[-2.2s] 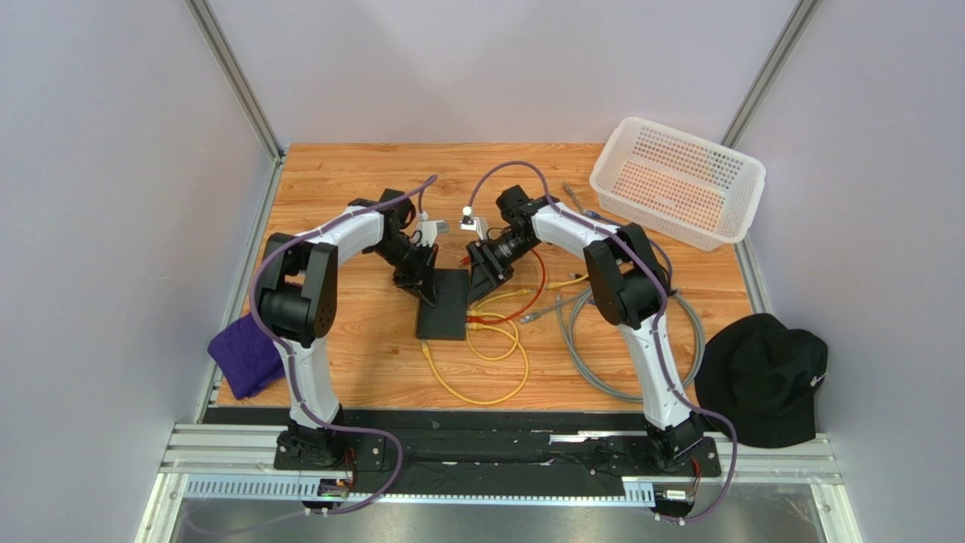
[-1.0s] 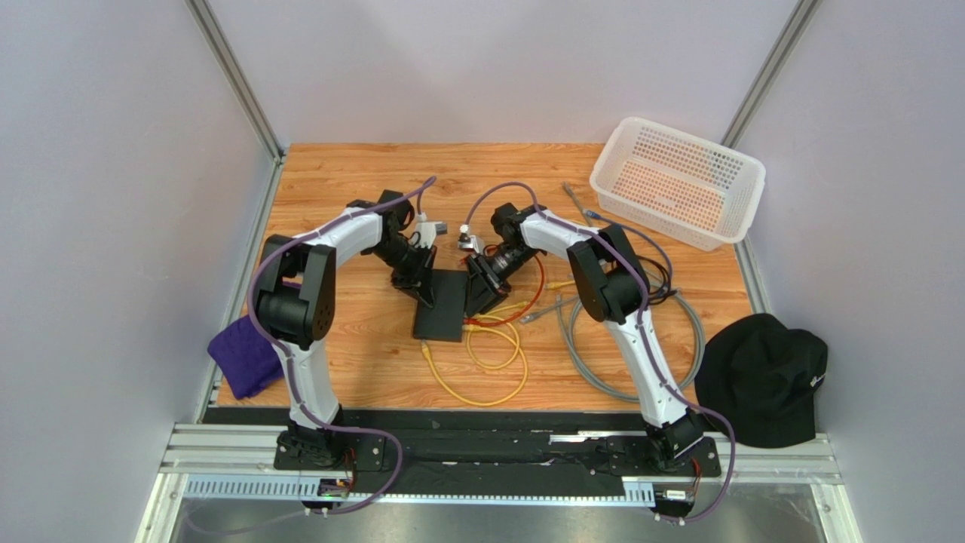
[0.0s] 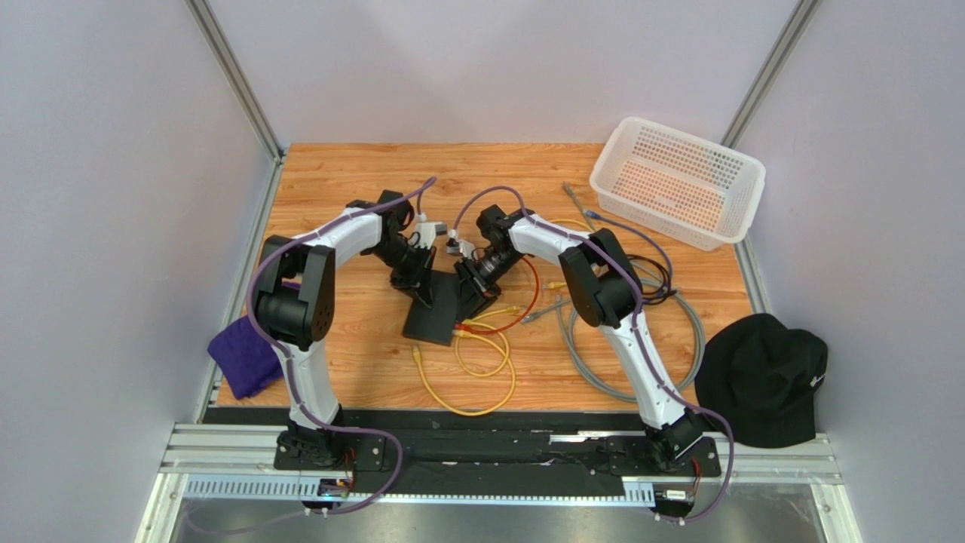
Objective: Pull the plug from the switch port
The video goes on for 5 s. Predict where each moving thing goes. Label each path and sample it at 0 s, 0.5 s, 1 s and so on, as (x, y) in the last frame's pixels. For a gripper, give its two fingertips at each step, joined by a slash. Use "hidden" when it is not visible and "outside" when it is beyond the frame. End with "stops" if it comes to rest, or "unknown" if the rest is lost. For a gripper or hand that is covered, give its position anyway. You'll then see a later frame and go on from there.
long yellow ethernet cable: (470, 365) (467, 367) (467, 367) (476, 363) (486, 356) stops
robot's left gripper: (432, 305)/(432, 305) (432, 305)/(432, 305) (432, 305)/(432, 305) (430, 305)/(430, 305) (442, 279)/(442, 279) (421, 262)/(430, 265) (416, 283)/(427, 283) (432, 296)/(432, 296) (437, 306)/(437, 306) stops
robot's right gripper: (459, 322)/(463, 323) (458, 322)/(460, 323) (463, 323)/(465, 323) (487, 321)/(488, 321) (528, 290)/(529, 288) (502, 255)/(524, 229) (467, 286)/(484, 273) (462, 301)/(474, 291) (463, 315)/(472, 310) (460, 320)/(466, 317) (458, 325)/(463, 322)

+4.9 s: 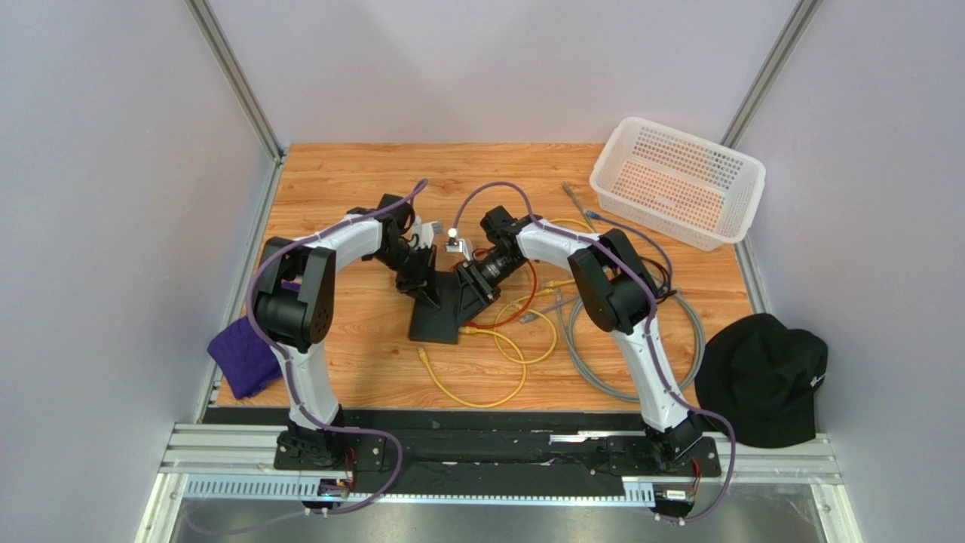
red ethernet cable: (501, 288) (501, 288) (501, 288) (502, 289) (509, 291) (521, 291) (549, 254) (624, 287) (634, 294) stops
robot's left gripper: (440, 306)/(440, 306) (440, 306)/(440, 306) (440, 306)/(440, 306) (440, 306)/(440, 306) (441, 307)/(441, 307) (442, 307)/(442, 307) (441, 307)/(441, 307) (441, 305)/(441, 305) (428, 296)/(438, 297) (401, 305)/(401, 305) (410, 318)/(410, 318)
robot's right gripper: (458, 325)/(463, 322) (460, 326)/(463, 323) (462, 325)/(463, 324) (463, 325)/(464, 325) (466, 325)/(467, 325) (477, 321)/(478, 321) (503, 282)/(504, 281) (573, 282)/(580, 278) (524, 275)/(540, 250) (485, 314)/(490, 309) (460, 297)/(466, 292)

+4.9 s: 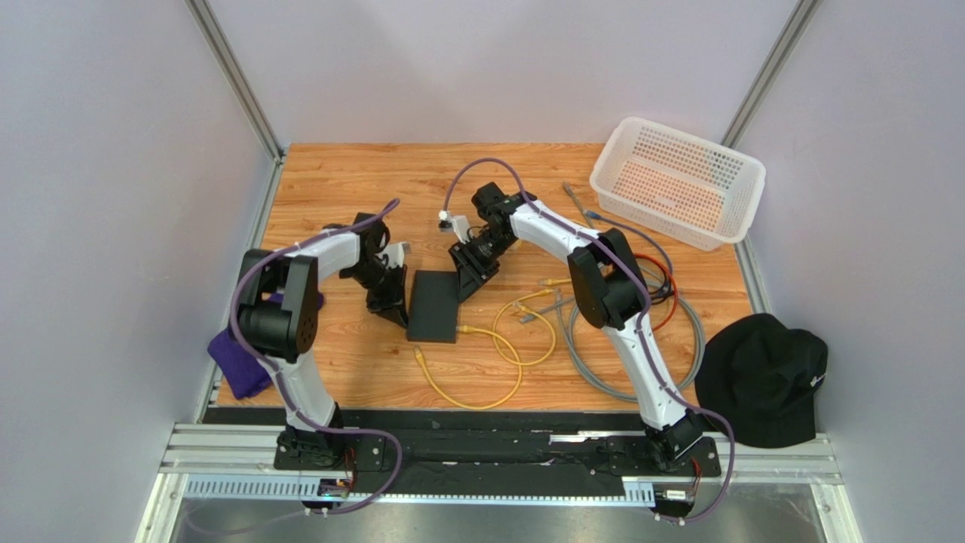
robot's left gripper: (408, 325)/(408, 325) (413, 288)/(413, 288) (434, 302)/(434, 302) stops
robot's right gripper: (461, 300)/(467, 296) (473, 282)/(483, 275) (481, 310)/(489, 306) (471, 325)/(478, 323) (469, 327)/(476, 325) (468, 328)/(475, 327) (469, 330)/(473, 329) (470, 330)/(473, 329) (471, 329)/(474, 328) (475, 328)/(477, 328) (482, 326)/(484, 326)

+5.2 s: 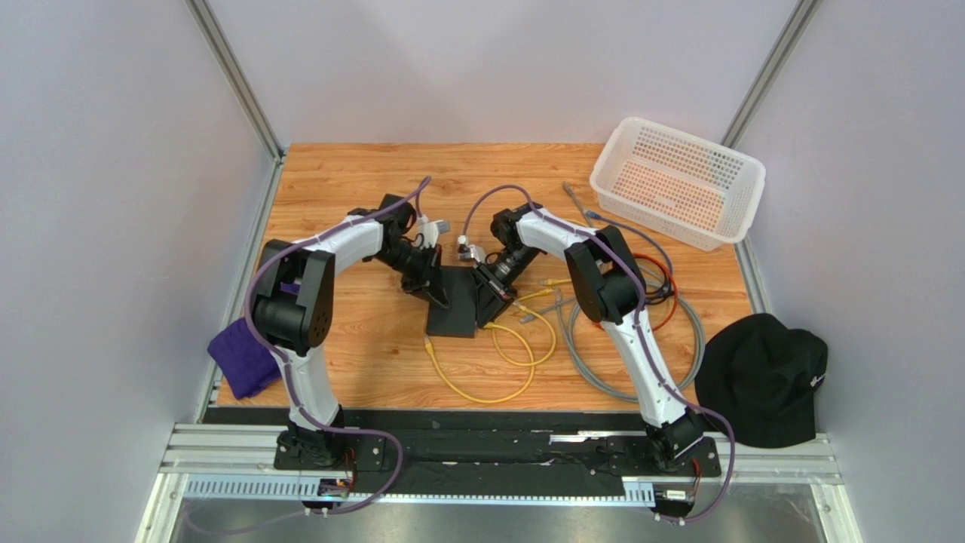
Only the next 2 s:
long yellow ethernet cable: (498, 348) (498, 350) (509, 356) (529, 340) (583, 299)
robot's left gripper: (449, 306)/(449, 306) (452, 312)/(452, 312) (453, 313)/(453, 313) (456, 309)/(456, 309) (458, 289)/(459, 289)
robot's right gripper: (480, 327)/(482, 327) (481, 330)/(483, 330) (490, 333)/(492, 334) (518, 300)/(519, 299) (588, 224)/(607, 208)

